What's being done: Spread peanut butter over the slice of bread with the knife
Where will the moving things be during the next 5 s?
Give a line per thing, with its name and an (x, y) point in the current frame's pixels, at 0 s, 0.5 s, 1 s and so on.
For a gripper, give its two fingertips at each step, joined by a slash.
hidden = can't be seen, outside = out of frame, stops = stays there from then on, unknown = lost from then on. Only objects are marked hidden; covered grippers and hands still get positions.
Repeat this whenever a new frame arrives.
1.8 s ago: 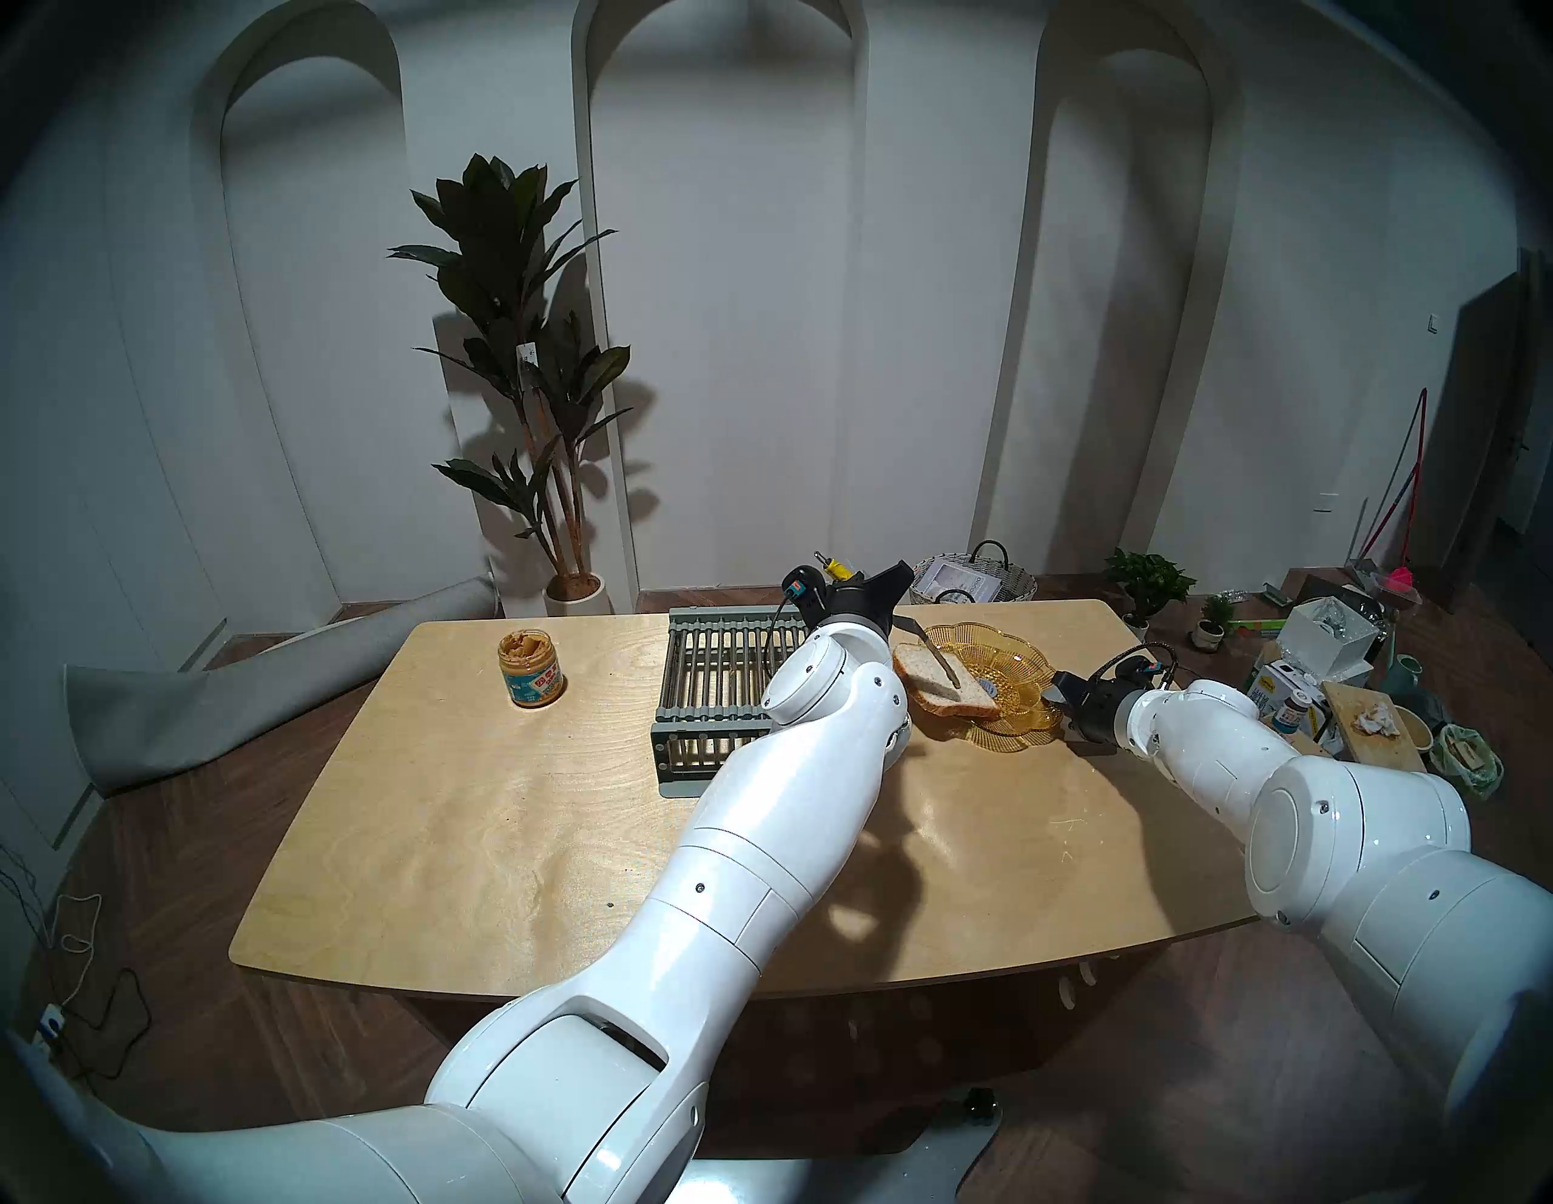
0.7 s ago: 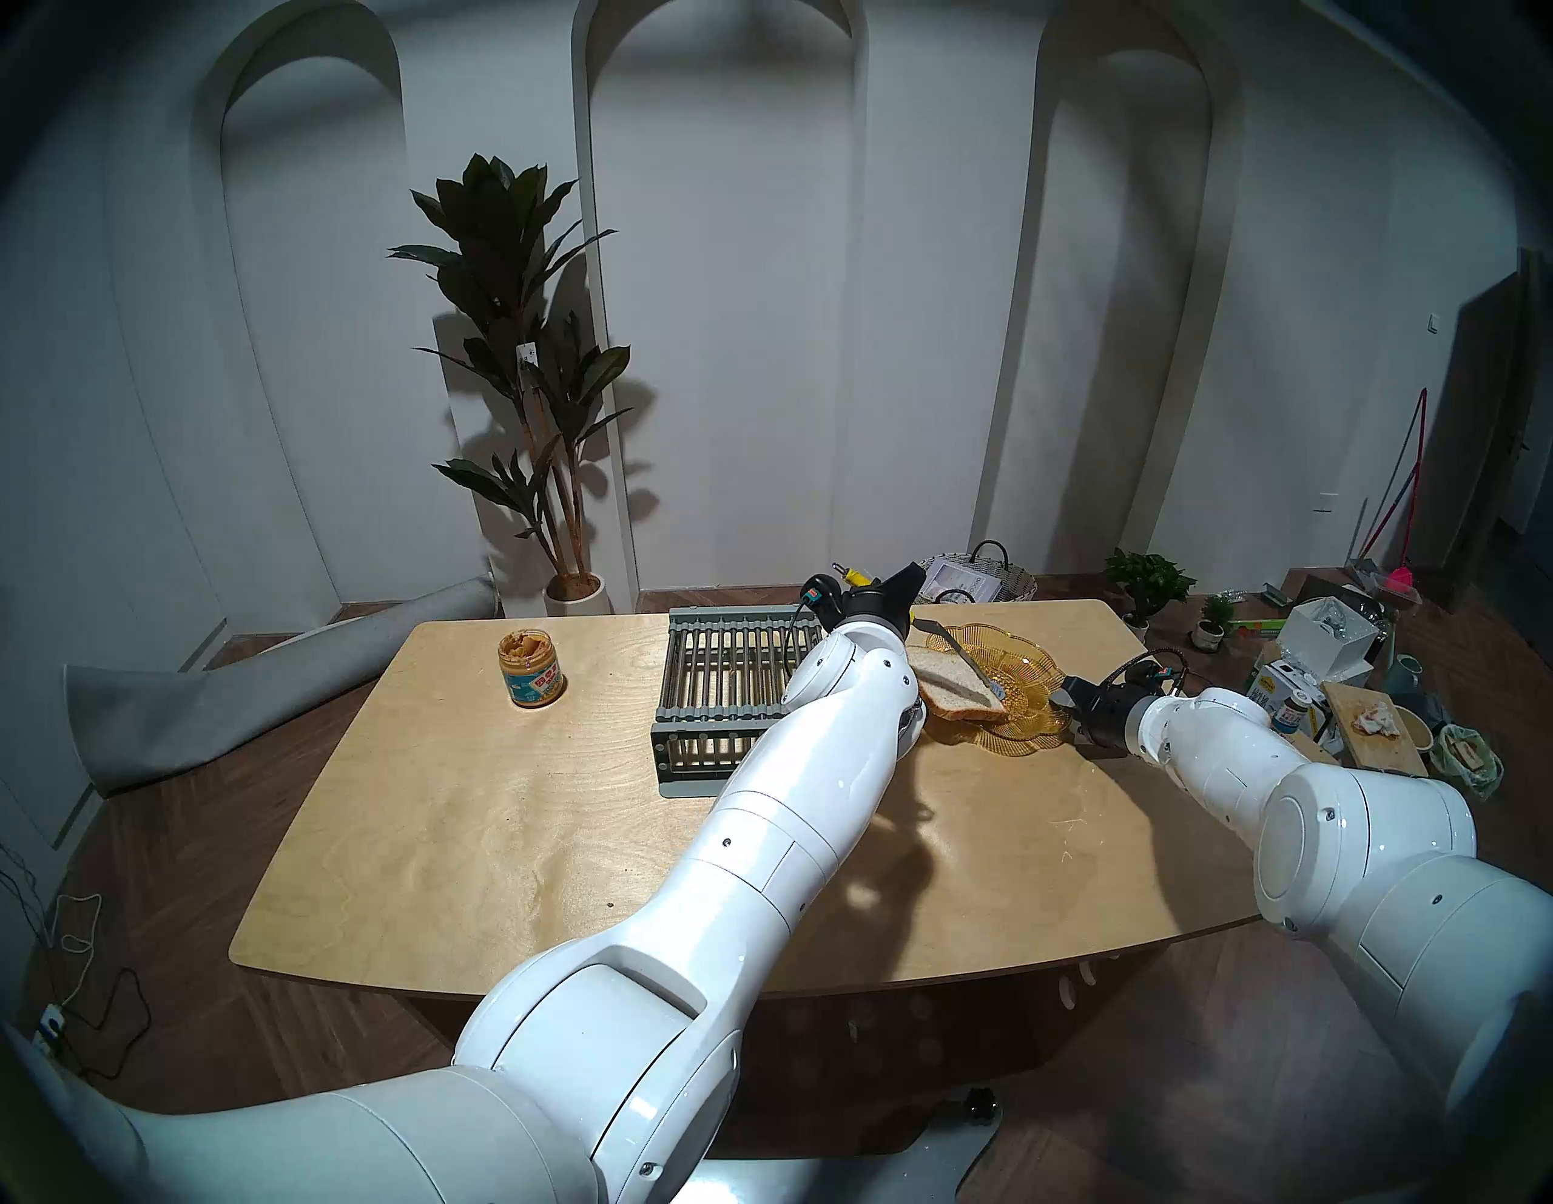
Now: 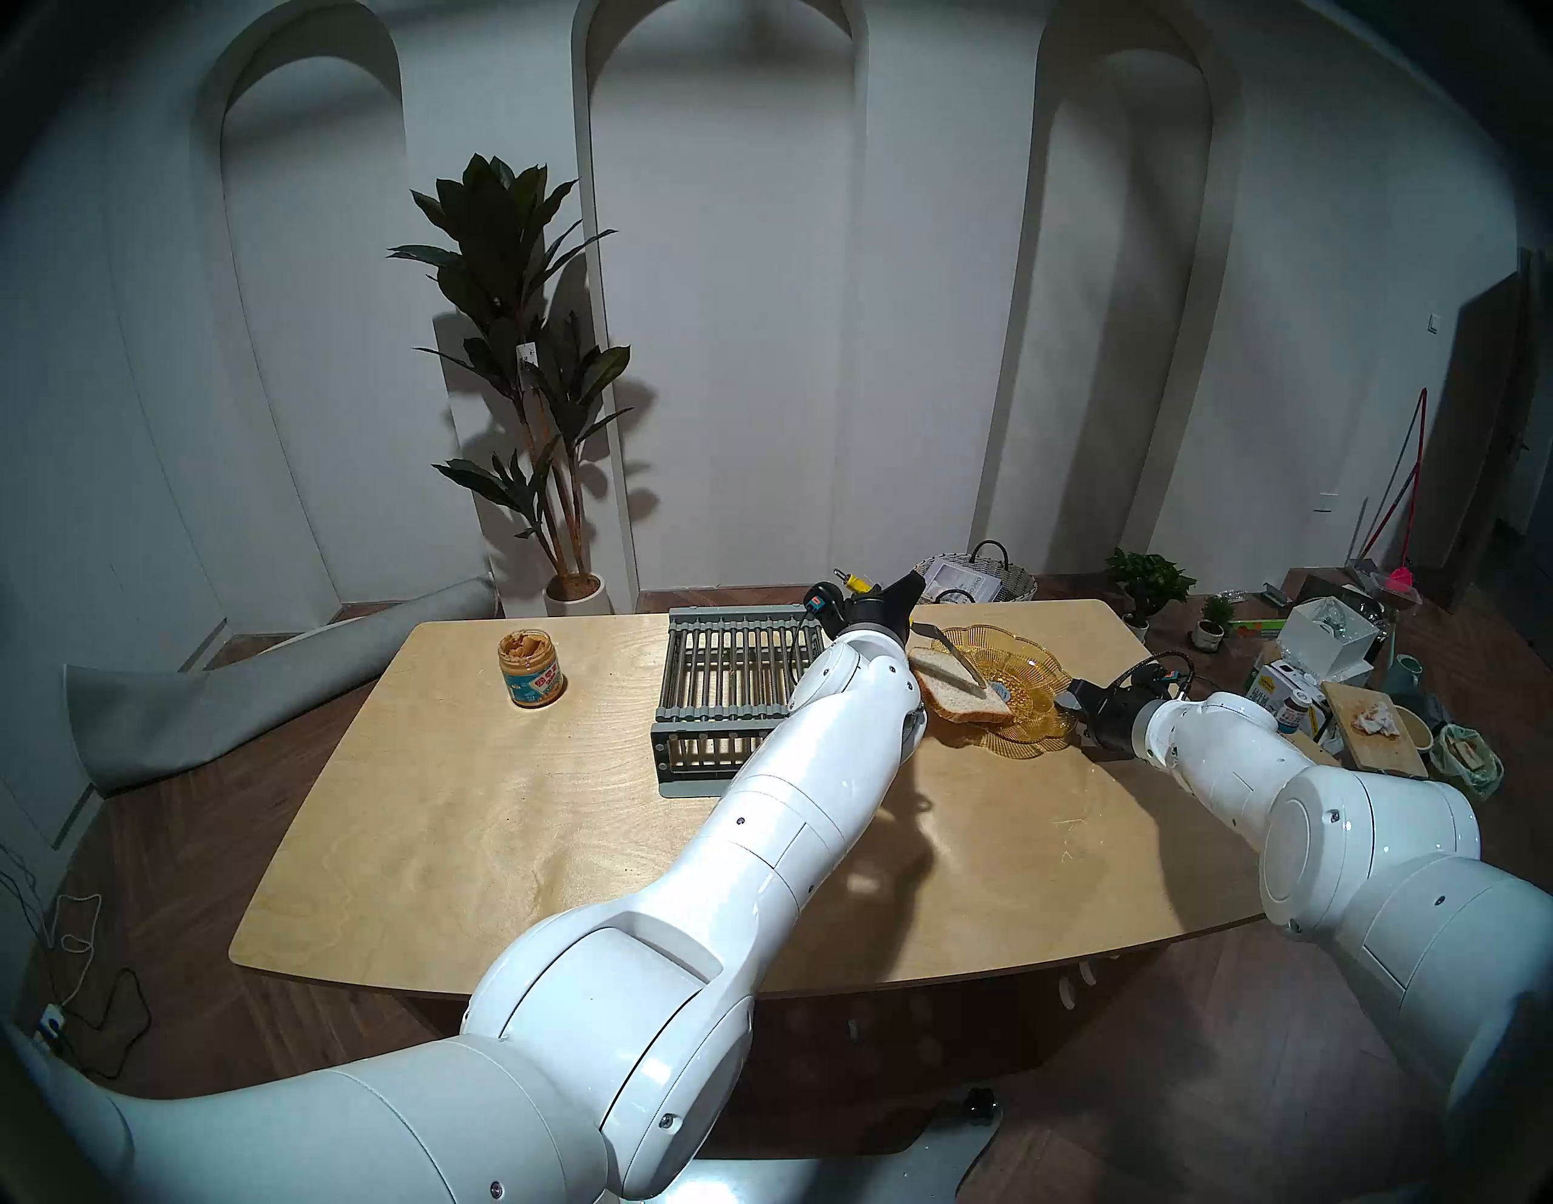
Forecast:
yellow-handled knife: (917, 631) (905, 641) (896, 641) (893, 638) (893, 633) (894, 629) (898, 628) (899, 623) (891, 622) (888, 629) (880, 634)
robot's left gripper: (872, 589)/(875, 586) (865, 610)/(868, 607) (853, 606)/(856, 603) (843, 608)/(845, 605) (848, 605)/(851, 602) (856, 594)/(859, 592) (860, 597)/(863, 595) (861, 585)/(864, 583) (848, 583)/(851, 581) (853, 598)/(856, 596) (844, 605)/(847, 602)

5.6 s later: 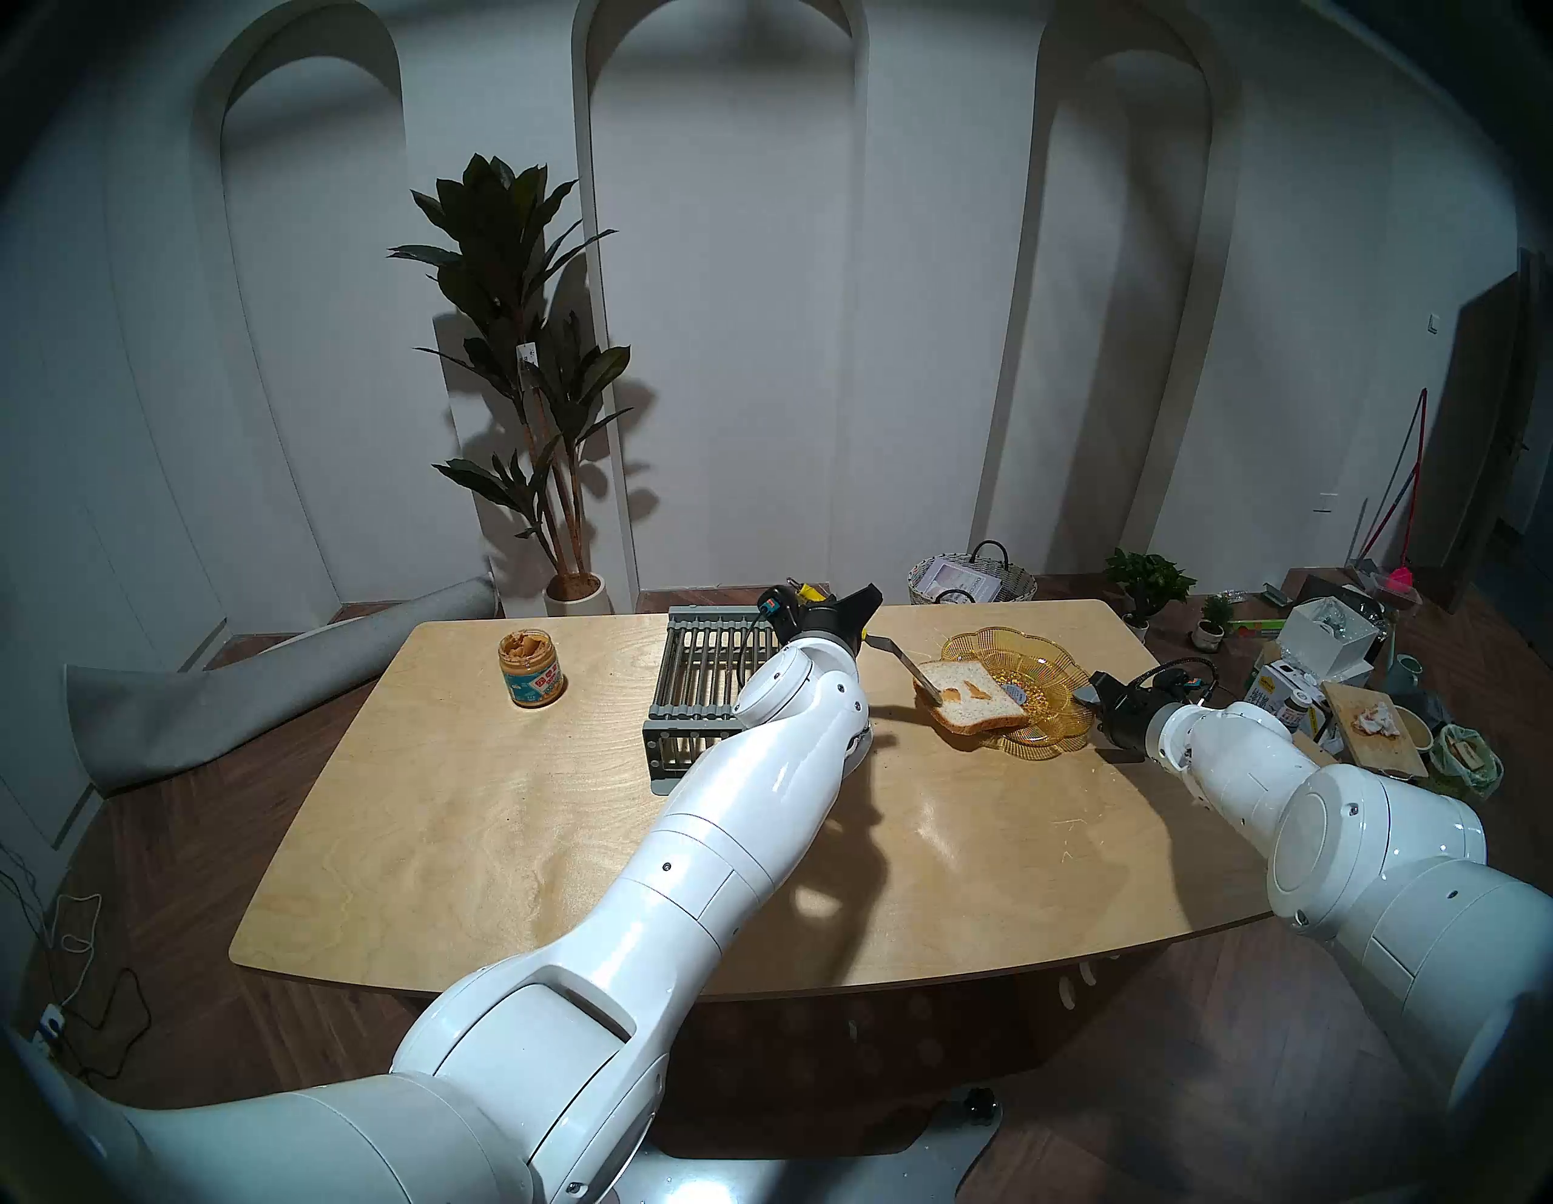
yellow-handled knife: (864, 634) (886, 605) (887, 586) (869, 574) (855, 565) (837, 555) (806, 534) (724, 546) (649, 582) (628, 593) (638, 601)
robot's left gripper: (826, 601)/(829, 598) (847, 567)/(850, 565) (868, 536)/(872, 535) (843, 532)/(847, 530) (833, 524)/(837, 522) (817, 517)/(821, 515) (782, 487)/(787, 485) (703, 504)/(708, 503) (639, 532)/(644, 531) (622, 545)/(627, 545) (639, 553)/(644, 552)
robot's right gripper: (1067, 693)/(1066, 691) (1067, 693)/(1065, 692) (1065, 695)/(1063, 694) (1053, 693)/(1052, 692) (1047, 692)/(1009, 672) (1066, 676)/(1025, 659) (1117, 599)/(1074, 589) (1082, 537)/(1040, 533) (1027, 543)/(986, 542) stops

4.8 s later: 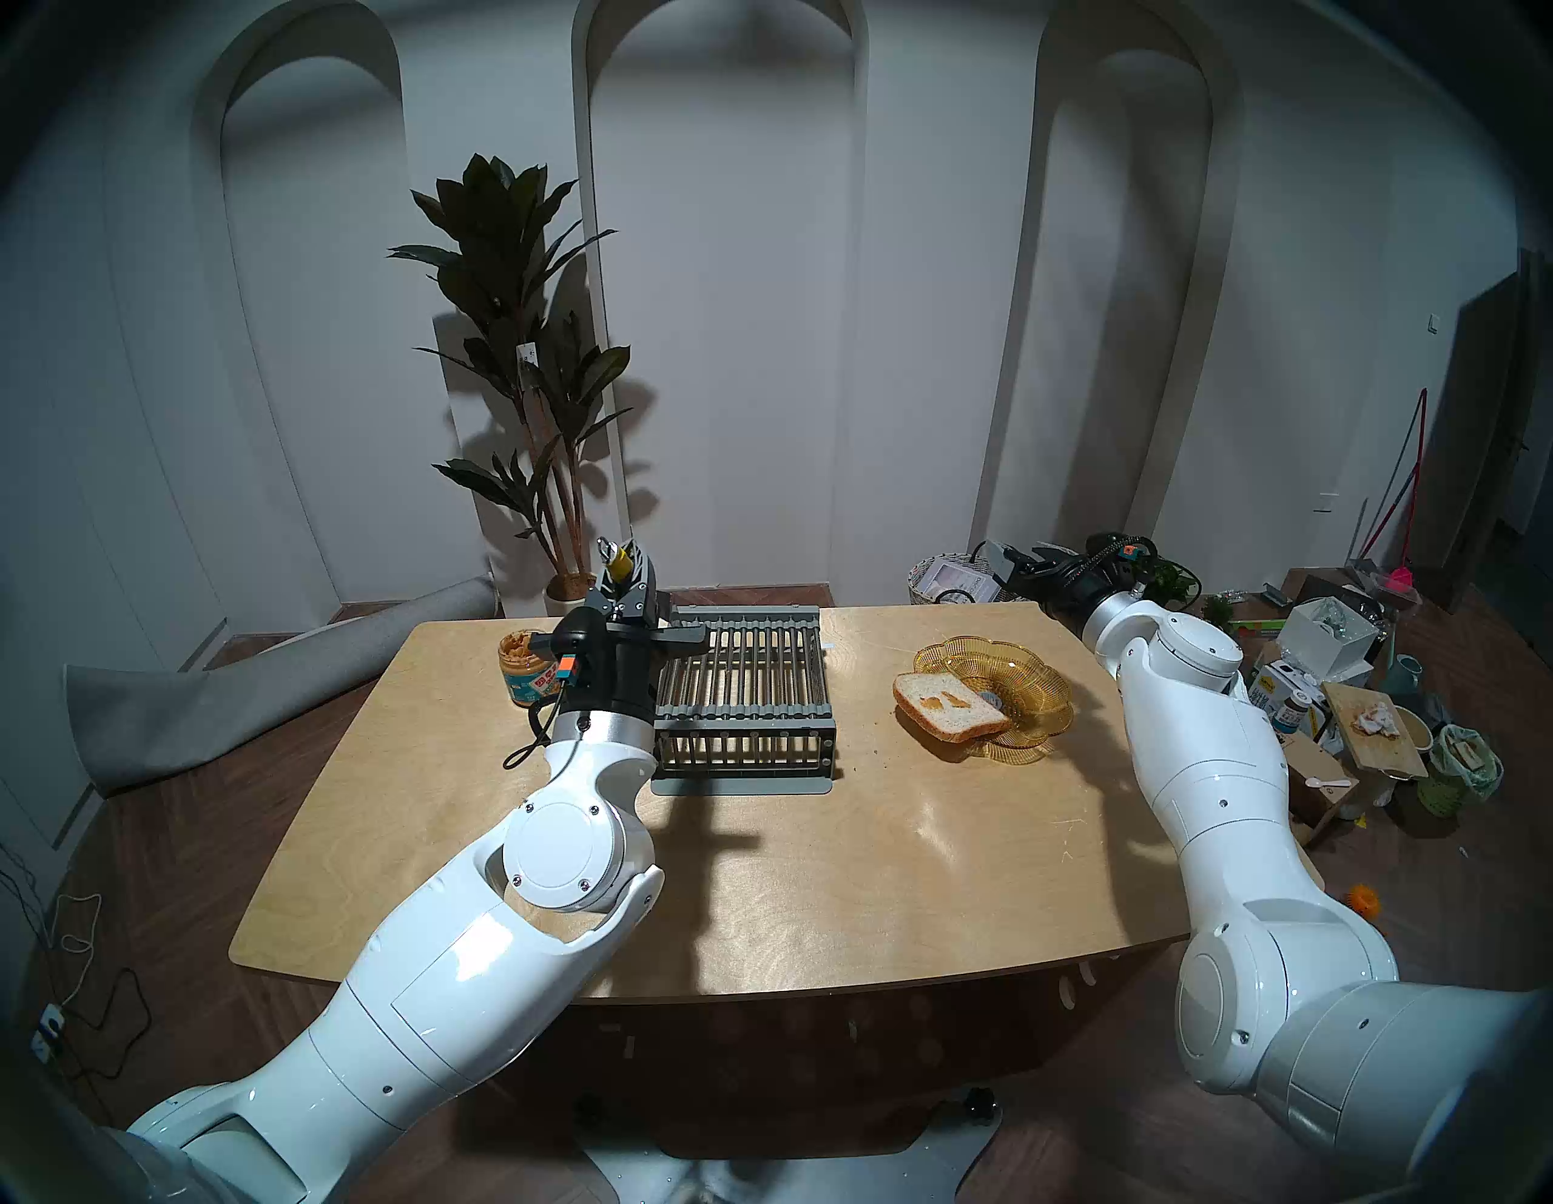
yellow-handled knife: (626, 595) (655, 609) (663, 619) (664, 628) (661, 647) (665, 653) (678, 667) (684, 677) (694, 687) stops
robot's left gripper: (625, 543)/(630, 543) (655, 561)/(660, 561) (660, 569)/(665, 569) (661, 578)/(665, 578) (654, 606)/(658, 606) (657, 614)/(662, 613) (669, 627)/(674, 627) (671, 634)/(675, 634) (670, 640)/(678, 639) (650, 635)/(695, 629) (635, 573)/(666, 567)
robot's right gripper: (1023, 541)/(978, 539) (1034, 547)/(985, 542) (1046, 559)/(995, 551) stops

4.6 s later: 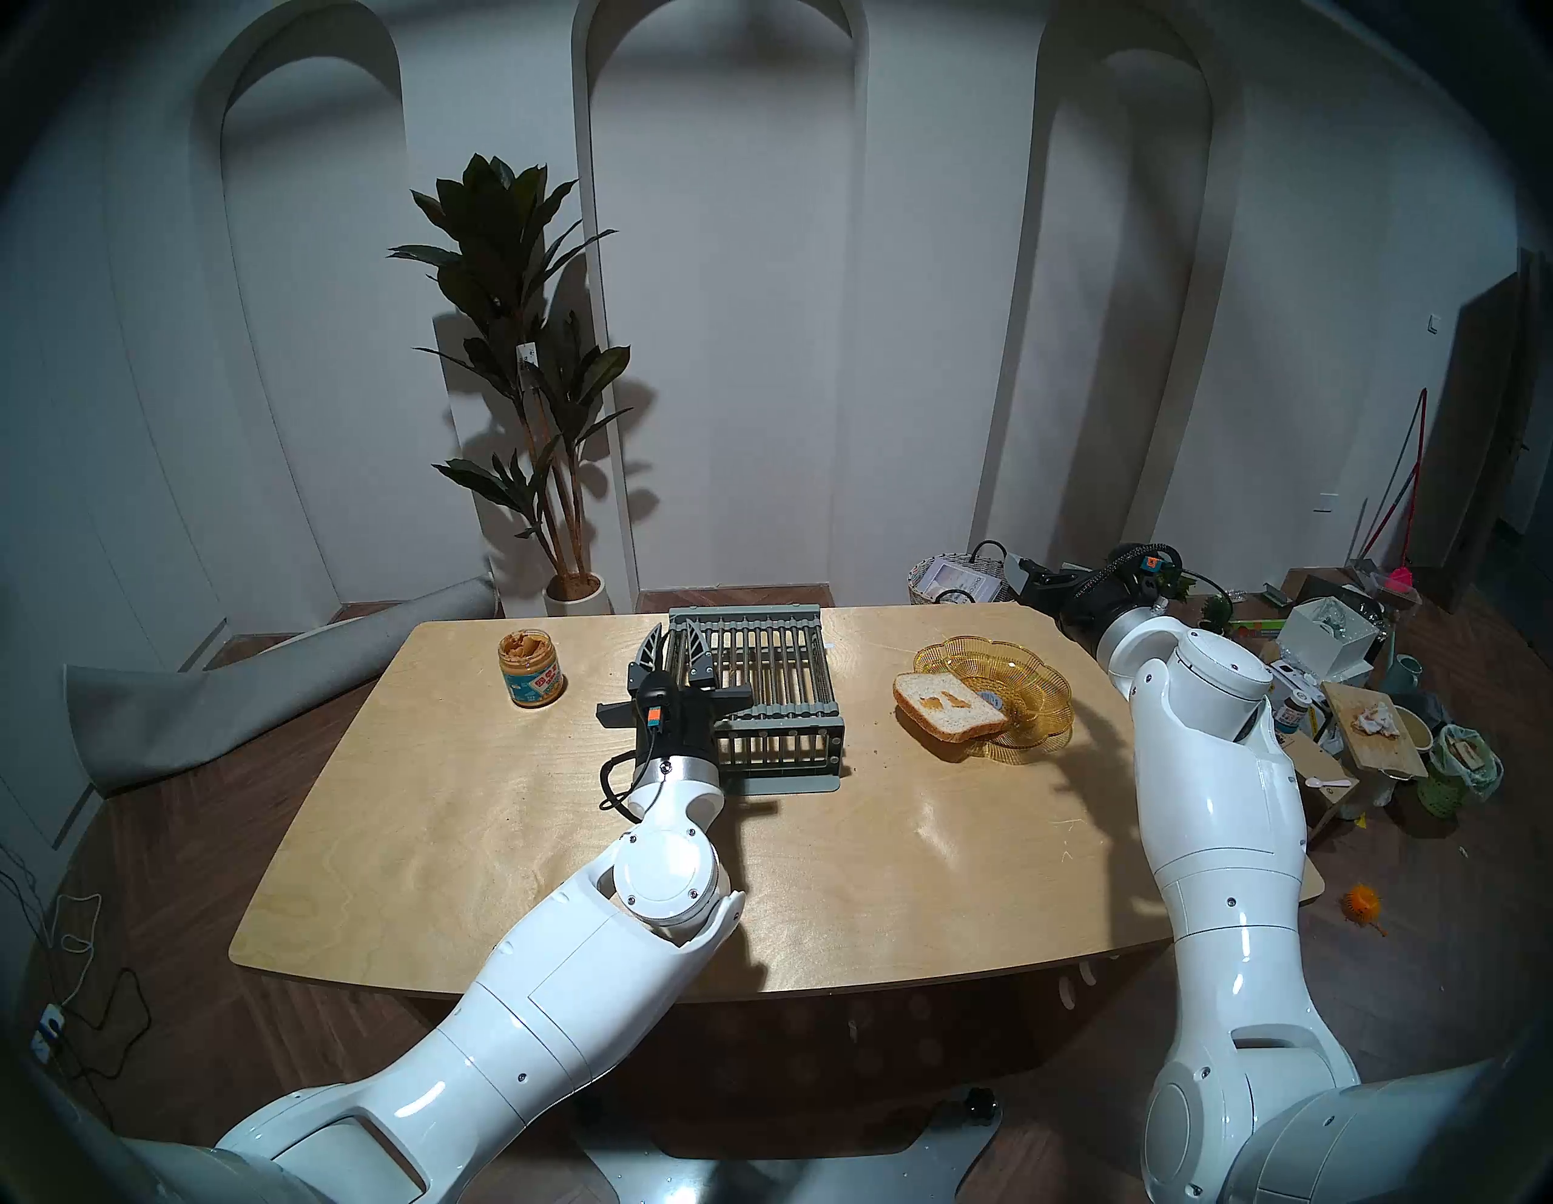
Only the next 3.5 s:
robot's left gripper: (646, 628)/(692, 621) (633, 561)/(664, 555) (574, 522)/(659, 525) (483, 491)/(566, 506) (478, 543)/(549, 565) (459, 559)/(516, 565) (464, 572)/(514, 572) (449, 562)/(505, 560)
robot's right gripper: (1051, 562)/(998, 553) (1040, 559)/(988, 551) (1004, 557)/(952, 551) (950, 554)/(895, 556) (943, 557)/(884, 561) (936, 559)/(876, 562) (938, 547)/(881, 547) (930, 544)/(873, 545)

